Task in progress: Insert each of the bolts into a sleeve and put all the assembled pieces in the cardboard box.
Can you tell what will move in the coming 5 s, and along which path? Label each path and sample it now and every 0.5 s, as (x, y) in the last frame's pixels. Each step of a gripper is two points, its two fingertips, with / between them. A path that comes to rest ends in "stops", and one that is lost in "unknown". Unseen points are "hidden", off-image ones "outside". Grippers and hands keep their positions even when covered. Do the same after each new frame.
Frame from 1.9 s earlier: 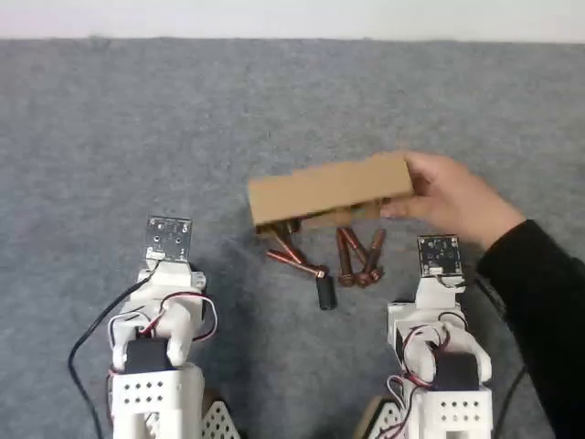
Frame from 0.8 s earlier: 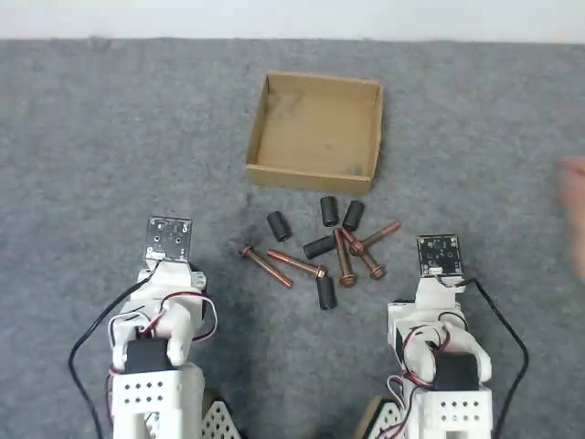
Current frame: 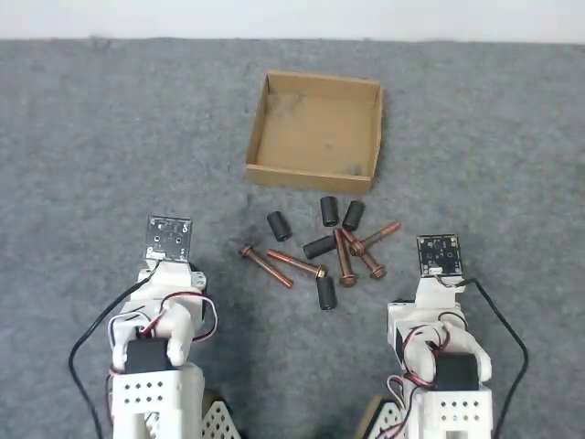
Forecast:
left gripper: (182, 268)/(190, 266) (183, 268)/(191, 266) (186, 262)/(195, 261) (189, 247)/(197, 247) (175, 232)/(183, 231) (158, 223)/(168, 221) (158, 223)/(178, 220) (154, 230)/(176, 224) (154, 230)/(186, 219) stops
right gripper: (403, 301)/(411, 301) (403, 301)/(411, 301) (404, 289)/(412, 288) (404, 261)/(412, 261) (399, 238)/(406, 238) (383, 235)/(391, 234) (363, 221)/(373, 218) (313, 221)/(333, 210) (278, 226)/(302, 212) (272, 230)/(295, 218) (277, 229)/(293, 221)

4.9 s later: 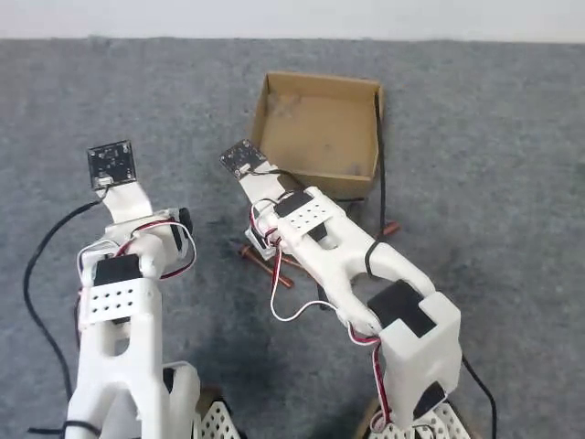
copper bolt: (266, 266) (266, 266) (266, 266) (266, 266) (266, 266) (267, 266) (261, 267) (253, 270) (250, 269) (247, 269) (239, 272)
left gripper: (154, 230)/(186, 219) (167, 232)/(201, 222) (181, 233)/(215, 226) (206, 243)/(240, 241) (233, 257)/(265, 254) (244, 261)/(275, 252) (246, 260)/(274, 250) (244, 256)/(268, 248) (242, 256)/(257, 252) (236, 254)/(253, 249) (228, 255)/(244, 251)
right gripper: (271, 230)/(288, 222) (297, 222)/(314, 214) (322, 214)/(340, 207) (369, 222)/(388, 218) (415, 252)/(433, 251) (424, 263)/(442, 263) stops

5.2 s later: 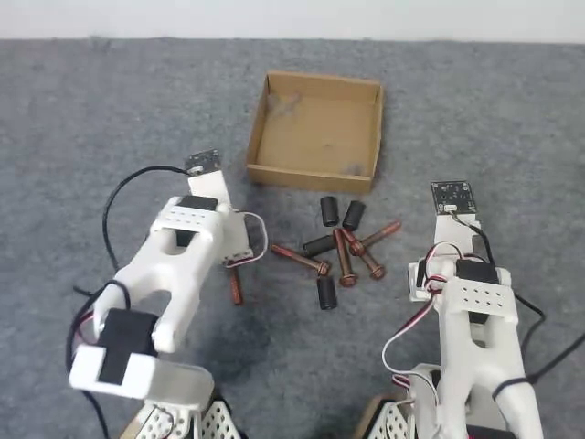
black sleeve: hidden hidden (401, 165) (370, 143) (326, 130) (301, 135) (306, 167) (311, 199) (315, 218) stops
copper bolt: (233, 273) (217, 268) (201, 262) (201, 262) (201, 262) (202, 259) (202, 260) (202, 261) (207, 258) (221, 232) (236, 177)
left gripper: (224, 256)/(238, 254) (209, 251)/(223, 250) (195, 246)/(208, 245) (195, 246)/(208, 245) (195, 245)/(209, 244) (196, 243)/(209, 242) (196, 244)/(209, 243) (196, 245)/(209, 244) (201, 241)/(215, 241) (216, 214)/(230, 215) (230, 160)/(244, 161)
right gripper: (424, 263)/(442, 263) (409, 217)/(426, 215) (393, 171)/(410, 167) (360, 149)/(379, 145) (316, 136)/(335, 131) (291, 139)/(309, 135) (296, 171)/(315, 166) (301, 204)/(321, 197) (305, 223)/(325, 215) stops

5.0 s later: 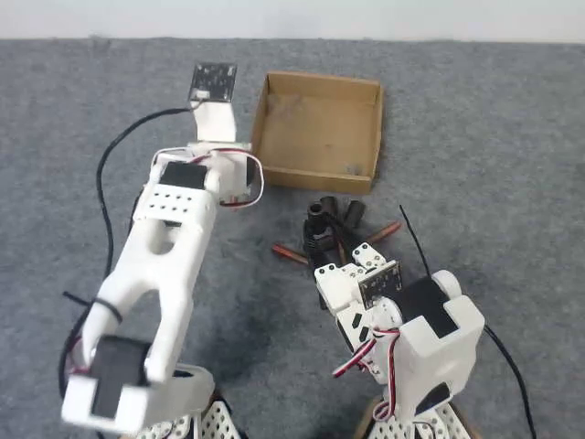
copper bolt: (236, 177) (252, 138) (290, 153) (298, 164) (303, 170) (304, 173) (306, 188) (308, 204) (309, 213) (314, 216) (316, 222)
left gripper: (230, 160)/(244, 161) (245, 131)/(259, 133) (282, 139)/(297, 143) (291, 153)/(307, 155) (297, 159)/(312, 162) (297, 163)/(312, 166) (299, 177)/(314, 180) (301, 190)/(316, 194) (300, 199)/(316, 202) (301, 196)/(324, 211) (290, 192)/(329, 208)

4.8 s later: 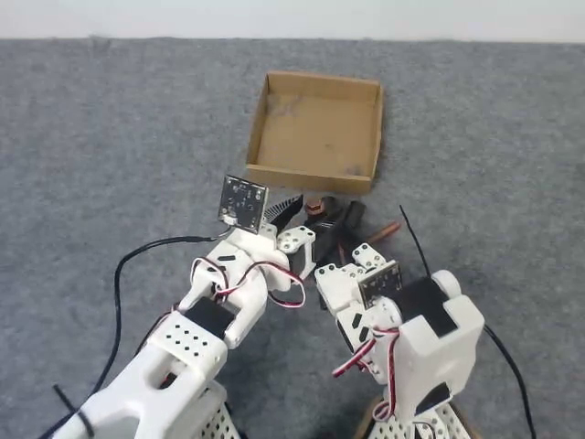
black sleeve: (315, 219) (315, 219) (316, 220) (317, 220) (323, 220) (361, 161) (354, 123) (348, 84) (353, 106) hidden hidden
copper bolt: (316, 222) (317, 223) (317, 223) (318, 224) (324, 223) (363, 165) (357, 130) (350, 95) (355, 118) (357, 141) (357, 153)
left gripper: (303, 195)/(340, 214) (271, 188)/(313, 198) (229, 187)/(275, 187) (167, 211)/(213, 201) (179, 245)/(224, 241) stops
right gripper: (306, 222)/(325, 216) (306, 222)/(325, 216) (306, 222)/(326, 216) (307, 222)/(327, 216) (312, 222)/(333, 217) (350, 161)/(372, 158) (344, 127)/(365, 124) (338, 94)/(358, 90) (344, 112)/(363, 108) (345, 134)/(368, 131) (349, 150)/(375, 146)

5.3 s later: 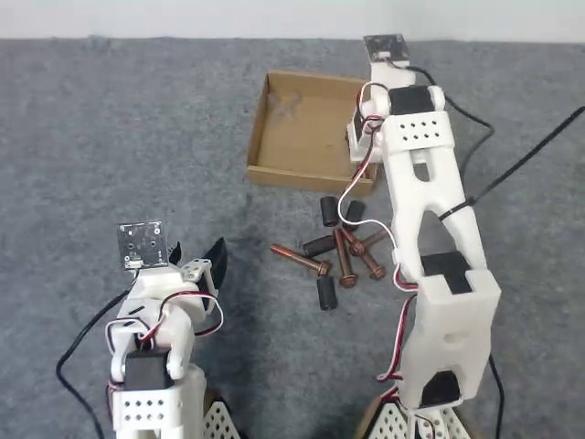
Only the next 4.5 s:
right gripper: (356, 155)/(383, 152) (367, 200)/(388, 198) (351, 214)/(376, 212) (342, 216)/(367, 215) (340, 217)/(363, 217) (346, 219)/(365, 221) (356, 230)/(374, 230) (387, 273)/(406, 272) (429, 291)/(447, 292) (447, 287)/(465, 290)

